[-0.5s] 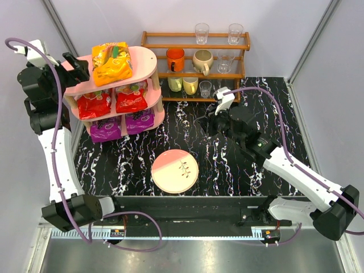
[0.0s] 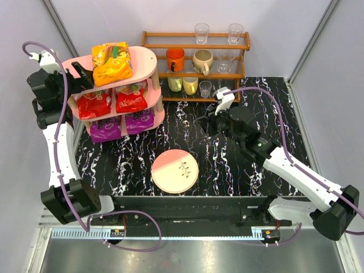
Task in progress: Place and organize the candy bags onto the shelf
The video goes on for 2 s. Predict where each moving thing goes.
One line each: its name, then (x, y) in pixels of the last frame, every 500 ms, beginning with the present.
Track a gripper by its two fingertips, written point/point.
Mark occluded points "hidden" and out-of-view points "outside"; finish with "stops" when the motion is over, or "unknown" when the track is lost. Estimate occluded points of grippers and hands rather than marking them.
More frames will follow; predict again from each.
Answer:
robot's left gripper: (72, 75)/(92, 72) (80, 72)/(100, 70) (71, 74)/(92, 70) (62, 84)/(87, 80) (93, 138)/(112, 131)
robot's right gripper: (197, 119)/(200, 118) (196, 120)/(200, 119) (197, 120)/(200, 118) (198, 122)/(205, 119) (213, 141)/(231, 135)

